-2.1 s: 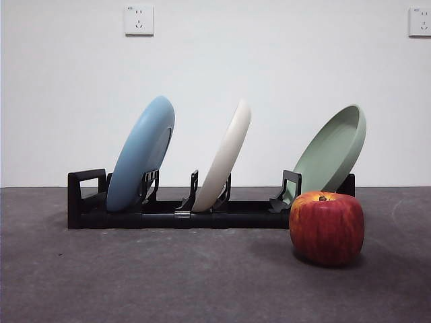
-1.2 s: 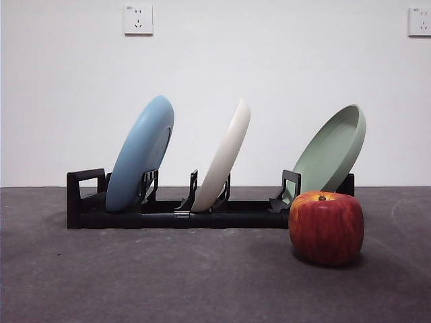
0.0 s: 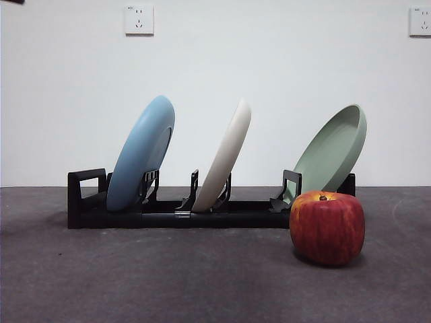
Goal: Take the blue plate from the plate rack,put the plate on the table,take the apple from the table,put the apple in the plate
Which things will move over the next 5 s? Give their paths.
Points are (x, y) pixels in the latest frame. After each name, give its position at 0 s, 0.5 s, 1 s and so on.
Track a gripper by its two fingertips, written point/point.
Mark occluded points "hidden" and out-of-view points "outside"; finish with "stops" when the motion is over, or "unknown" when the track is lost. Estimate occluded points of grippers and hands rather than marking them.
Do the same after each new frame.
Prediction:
blue plate: (141, 153) (141, 153) (141, 153) (141, 153) (142, 149) (140, 73) (95, 9) hidden (52, 48) (108, 193) (146, 254)
left gripper: (24, 3)/(46, 0) (83, 26)/(106, 1) (123, 63)/(148, 42) (141, 104)/(169, 92) (158, 105)/(170, 105) (157, 26)/(166, 27) outside outside outside (166, 169)/(179, 178) (221, 264)/(240, 278)

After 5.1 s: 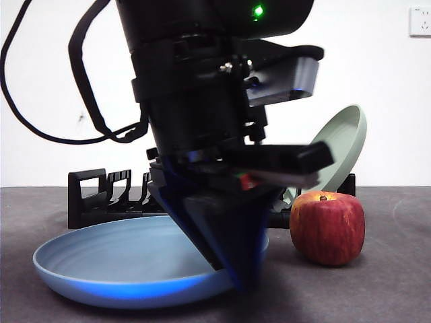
red apple: (327, 228) (327, 228) (327, 228) (327, 228) (282, 133) (184, 158) (161, 232) (155, 235) stops
left gripper: (228, 276)/(248, 290) (234, 152)/(306, 161) outside outside outside outside outside outside outside outside (79, 21)/(84, 14)
right gripper: outside (420, 40)/(429, 65) (294, 102)/(345, 121) (291, 234)/(357, 224) (246, 131)/(312, 140) (145, 160)/(217, 165) (118, 242)/(201, 231) (124, 194)/(210, 196) (161, 69)/(235, 89) outside (360, 28)/(366, 34)

